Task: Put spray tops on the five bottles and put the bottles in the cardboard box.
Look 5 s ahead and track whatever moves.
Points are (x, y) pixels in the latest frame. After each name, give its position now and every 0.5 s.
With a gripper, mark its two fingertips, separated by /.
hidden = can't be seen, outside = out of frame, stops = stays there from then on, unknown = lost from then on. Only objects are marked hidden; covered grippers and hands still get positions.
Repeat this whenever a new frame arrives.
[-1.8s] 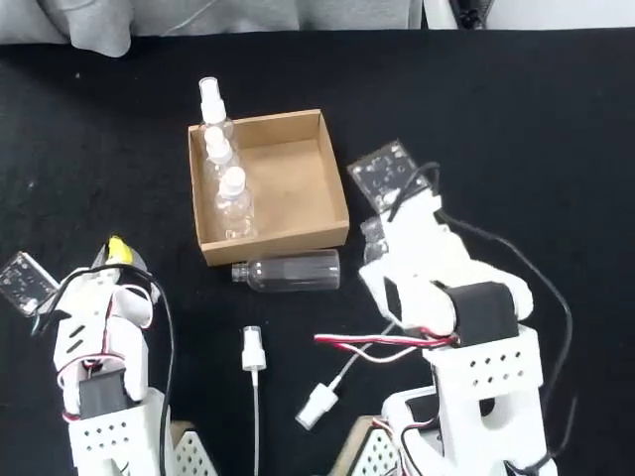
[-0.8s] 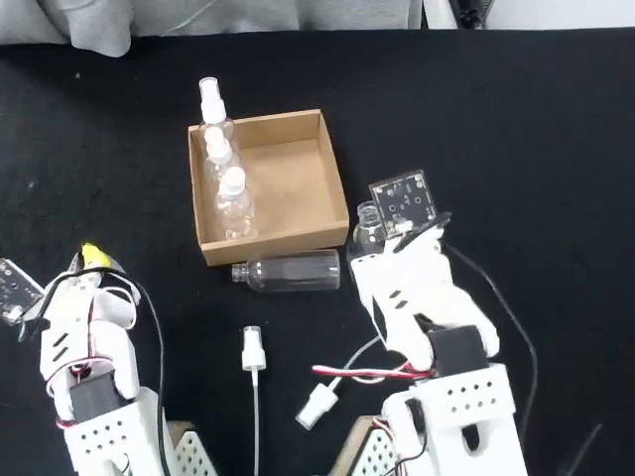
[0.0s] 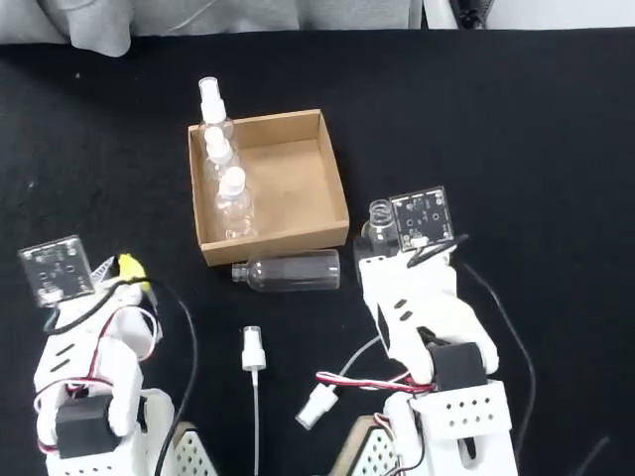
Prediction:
white spray top with tube: (254, 377) (254, 377) (254, 377) (254, 377) (254, 377) (254, 377) (239, 374) (236, 372) (223, 363) (203, 348) (191, 338)
left gripper: (125, 254)/(113, 257) (189, 275)/(164, 276) (224, 298)/(197, 300) (257, 321)/(228, 324) (272, 335)/(239, 338) (274, 340)/(242, 341) (264, 345)/(240, 342) (261, 344)/(237, 340) (242, 333)/(219, 331) (213, 315)/(191, 318) (193, 303)/(172, 310)

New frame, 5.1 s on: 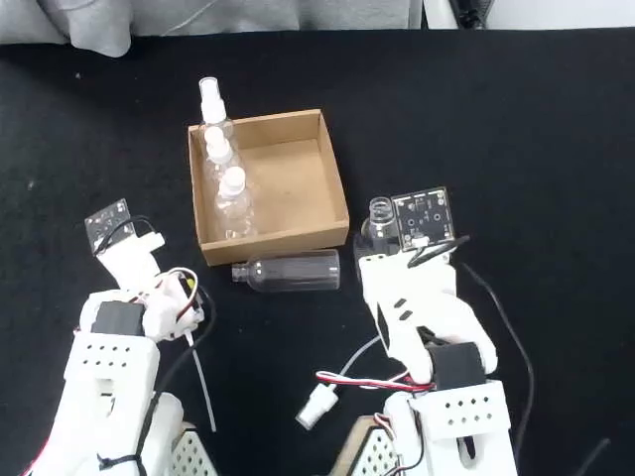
white spray top with tube: (190, 337) (187, 339) (187, 342) (192, 348) (192, 345) (192, 343) (192, 337) (190, 319) (188, 302) (186, 291) (187, 272)
left gripper: (192, 302)/(172, 309) (187, 307)/(166, 314) (185, 310)/(164, 319) (186, 312)/(164, 323) (186, 310)/(163, 320) (185, 307)/(163, 317) (184, 302)/(162, 312) (180, 285)/(160, 295) (176, 267)/(158, 278) (171, 252)/(155, 263) (155, 212)/(145, 226)

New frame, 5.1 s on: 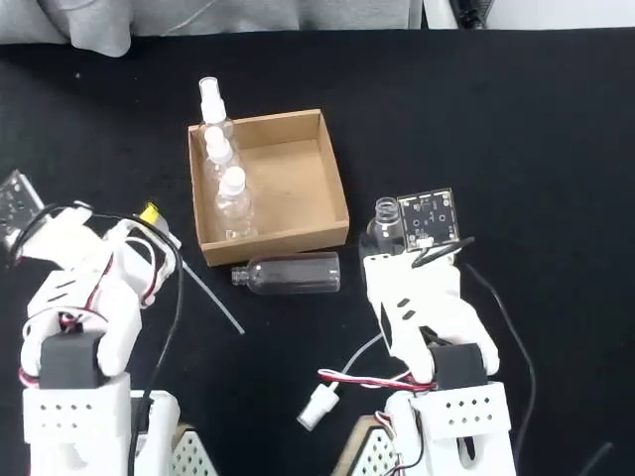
clear plastic bottle: (385, 240) (384, 240) (377, 243) (361, 248) (335, 260) (328, 277) (324, 298) (322, 298) (320, 302) stops
white spray top with tube: (188, 268) (182, 257) (182, 248) (182, 251) (189, 238) (167, 224) (173, 227) (189, 238) (197, 243) (211, 253) (232, 267)
left gripper: (152, 203)/(143, 218) (138, 197)/(131, 212) (130, 195)/(124, 208) (128, 201)/(122, 212) (130, 191)/(124, 203) (102, 190)/(100, 203) (107, 193)/(104, 206) (130, 201)/(125, 214) (140, 205)/(134, 218) (158, 210)/(152, 224) (186, 218)/(179, 232)
right gripper: (362, 235)/(405, 231) (361, 236)/(403, 231) (355, 238)/(397, 231) (339, 249)/(379, 234) (313, 271)/(349, 241) (308, 281)/(338, 241) (304, 297)/(327, 262) (303, 296)/(324, 259) (299, 298)/(319, 261) stops

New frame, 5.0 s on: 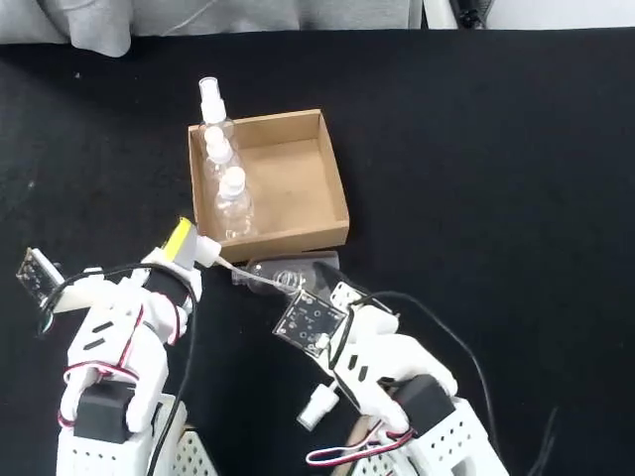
clear plastic bottle: (319, 303) (319, 303) (319, 303) (319, 303) (320, 303) (320, 303) (319, 302) (314, 299) (305, 294) (303, 290) (301, 288)
white spray top with tube: (232, 267) (244, 267) (266, 272) (283, 280) (292, 284) (296, 284) (297, 284) (298, 284) (297, 279) (296, 275) (293, 273)
left gripper: (186, 218)/(179, 232) (200, 216)/(193, 231) (228, 220)/(219, 236) (251, 231)/(240, 244) (268, 234)/(248, 248) (279, 231)/(246, 247) (279, 228)/(246, 244) (273, 221)/(242, 235) (244, 205)/(214, 226) (226, 200)/(195, 228) (227, 203)/(196, 230)
right gripper: (298, 299)/(316, 262) (298, 299)/(316, 262) (298, 299)/(316, 262) (298, 299)/(316, 263) (298, 299)/(317, 263) (298, 299)/(317, 262) (295, 300)/(316, 261) (287, 301)/(316, 260) (282, 299)/(317, 262) (280, 294)/(315, 259) (277, 293)/(312, 257)

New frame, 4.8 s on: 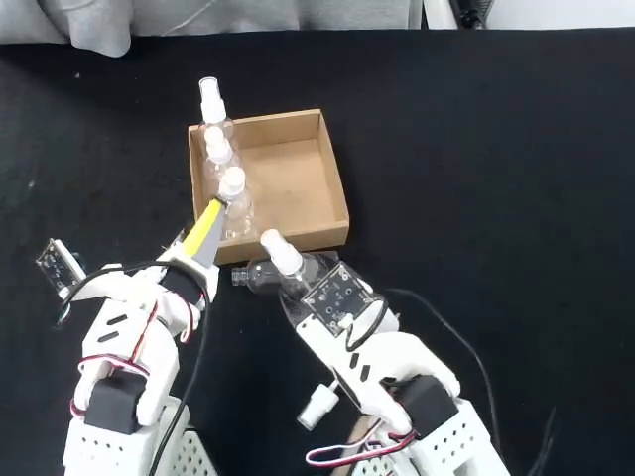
clear plastic bottle: (303, 289) (298, 287) (296, 287) (295, 288) (295, 287) (303, 287) (309, 286) (321, 276) (328, 260) (322, 230) (306, 196)
white spray top with tube: (296, 274) (290, 273) (288, 272) (293, 278) (297, 282) (305, 283) (310, 283) (323, 273) (332, 257) (325, 227) (306, 188)
clear plastic bottle: (290, 274) (290, 274) (290, 274) (288, 264) (287, 261) (287, 261) (287, 263) (289, 270) stops
left gripper: (218, 198)/(187, 229) (240, 209)/(209, 231) (260, 220)/(229, 233) (279, 239)/(246, 247) (283, 247)/(249, 255) (257, 239)/(220, 254) (195, 214)/(158, 233) (178, 230)/(159, 243) (159, 241)/(152, 250) (146, 244)/(140, 253) (146, 244)/(140, 253)
right gripper: (280, 293)/(314, 258) (274, 293)/(309, 256) (269, 293)/(305, 254) (269, 295)/(306, 255) (269, 296)/(306, 255) (279, 297)/(316, 259) (285, 296)/(323, 260) (297, 286)/(338, 248) (302, 269)/(346, 230) (293, 236)/(340, 199) (277, 202)/(322, 169)

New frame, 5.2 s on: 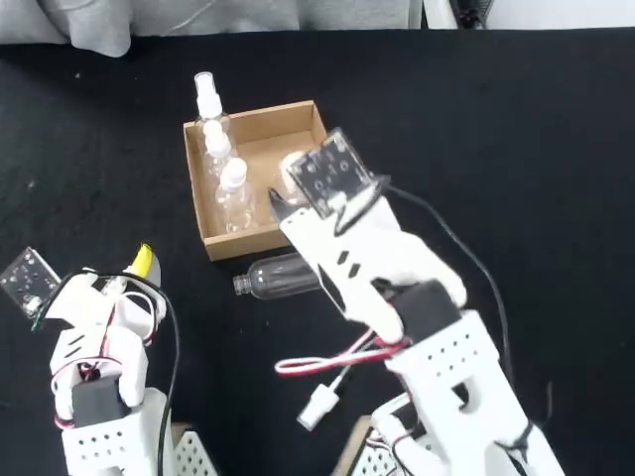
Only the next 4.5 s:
clear plastic bottle: (299, 183) (278, 159) (288, 132) (294, 124) (295, 127) (297, 130) stops
white spray top with tube: (298, 173) (276, 148) (288, 118) (293, 107) (295, 109) (296, 110) stops
right gripper: (270, 188)/(314, 159) (252, 163)/(293, 138) (263, 134)/(306, 117) (269, 127)/(313, 112) (272, 133)/(315, 118) (275, 139)/(317, 125) (275, 140)/(317, 127) (275, 142)/(318, 128) (276, 143)/(322, 129) (278, 148)/(326, 133)

